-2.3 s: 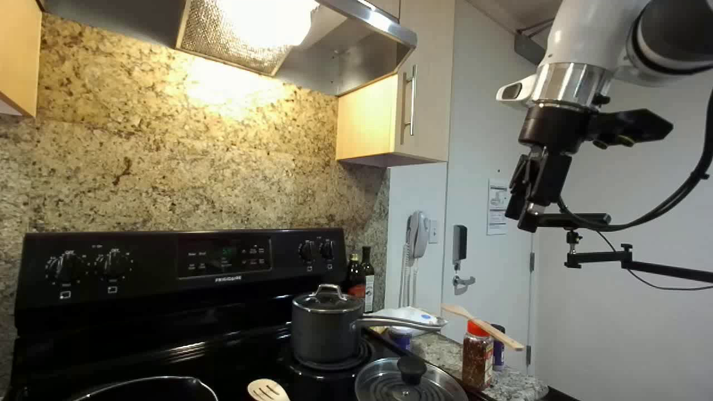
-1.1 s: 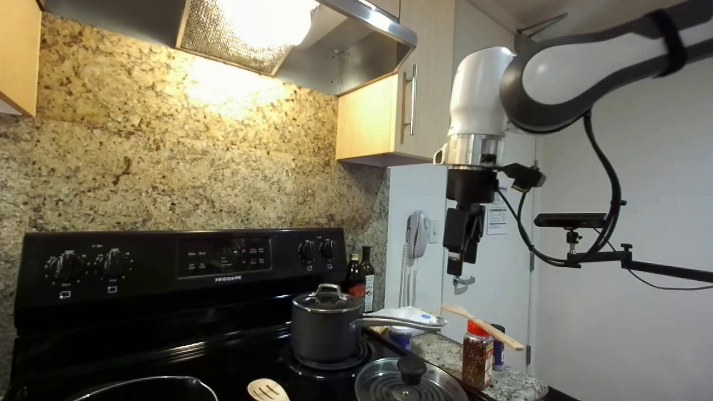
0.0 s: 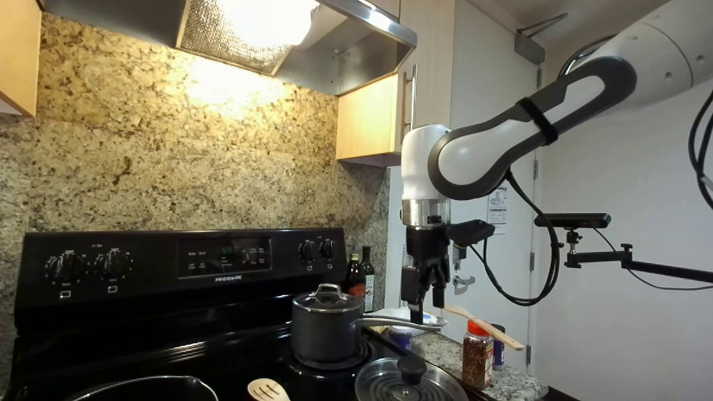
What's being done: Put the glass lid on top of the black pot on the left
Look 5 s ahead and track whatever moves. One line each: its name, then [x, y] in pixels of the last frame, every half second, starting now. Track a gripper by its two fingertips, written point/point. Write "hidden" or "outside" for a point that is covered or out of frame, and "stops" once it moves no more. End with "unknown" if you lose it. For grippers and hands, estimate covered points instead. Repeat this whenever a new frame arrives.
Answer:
glass lid with black knob: [411, 387] [411, 387] [411, 387] [410, 387] [405, 388] [404, 388] [402, 387] [396, 386] [391, 385] stops
gripper: [439, 307]/[418, 323] [432, 317]/[408, 329] [435, 356]/[408, 369] [427, 371]/[402, 389] [418, 378]/[404, 390] [419, 384]/[408, 394] [418, 384]/[408, 395] [417, 384]/[408, 396] [410, 384]/[406, 388] [409, 373]/[400, 381] [412, 365]/[394, 382]

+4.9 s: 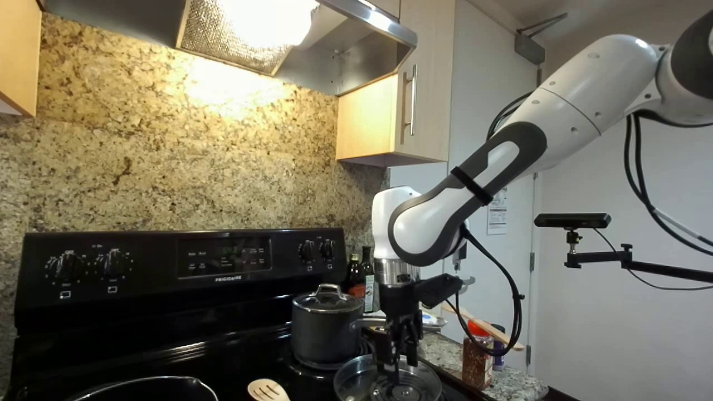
glass lid with black knob: [388, 382] [388, 382] [388, 382] [389, 382] [391, 383] [389, 380] [385, 367] [381, 354] [361, 332] [313, 307] [257, 324]
gripper: [412, 366]/[395, 382] [407, 357]/[385, 377] [399, 349]/[377, 368] [396, 361]/[381, 374] [396, 362]/[382, 374] [392, 358]/[379, 372] [386, 324]/[374, 339] [386, 322]/[374, 337] [371, 284]/[362, 302] [309, 270]/[302, 293] [267, 281]/[259, 305]

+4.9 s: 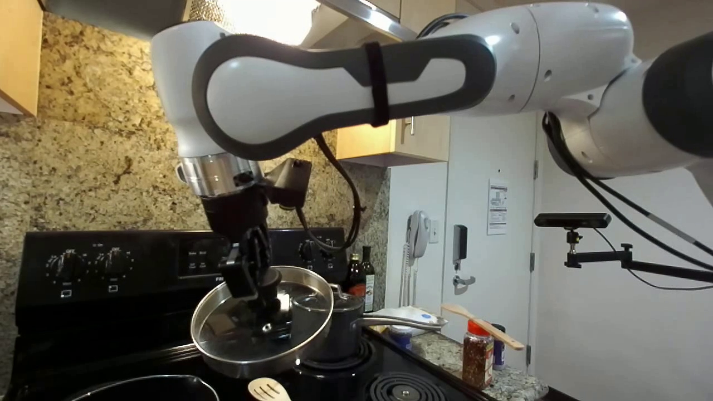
glass lid with black knob: [262, 322] [221, 339] [142, 375] [116, 396] [111, 399] [110, 397] [121, 394] [129, 392] [118, 395] [102, 398] [110, 398]
gripper: [267, 282]/[259, 306] [234, 295]/[221, 320] [152, 326]/[129, 355] [141, 361]/[121, 394] [134, 363]/[117, 395] [127, 360]/[109, 392] [138, 357]/[122, 387] [143, 356]/[131, 385] [121, 362]/[110, 394] [113, 362]/[103, 394] [122, 360]/[111, 390]

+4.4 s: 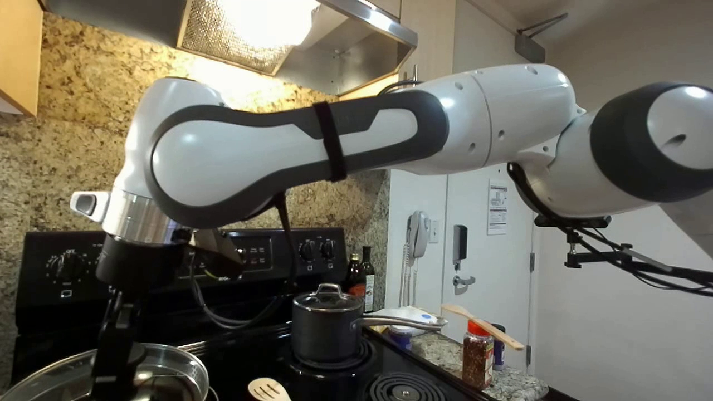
glass lid with black knob: [100, 398] [108, 398] [116, 398] [117, 399] [130, 400] stops
gripper: [113, 362]/[102, 394] [119, 360]/[109, 390] [124, 364]/[111, 392] [123, 370]/[110, 398] [124, 390]/outside [126, 388]/outside [125, 350]/[101, 388] [162, 294]/[136, 319] [262, 285]/[247, 297] [382, 269]/[380, 268] [540, 225]/[557, 222]

